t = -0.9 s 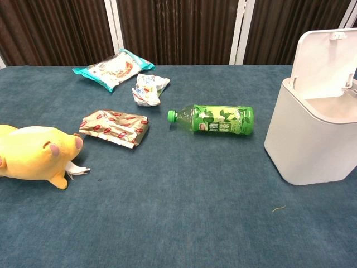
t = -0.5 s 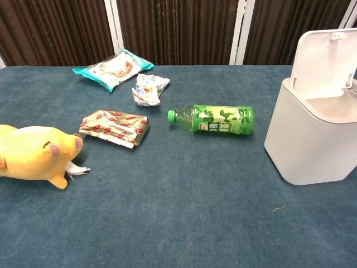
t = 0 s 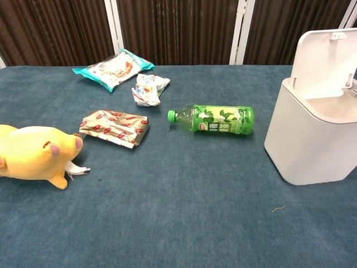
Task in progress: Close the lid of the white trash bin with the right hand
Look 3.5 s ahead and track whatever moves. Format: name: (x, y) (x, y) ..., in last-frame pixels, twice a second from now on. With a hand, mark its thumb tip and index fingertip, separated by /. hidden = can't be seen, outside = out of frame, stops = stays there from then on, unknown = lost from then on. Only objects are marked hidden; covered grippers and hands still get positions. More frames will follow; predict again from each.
white trash bin lid: (327, 64) (327, 64) (327, 64) (328, 76) (329, 90) (331, 98) stops
right robot hand: outside (356, 73)/(319, 20) (355, 86)/(313, 29) (356, 98)/(323, 61) (356, 117)/(349, 90) outside outside outside

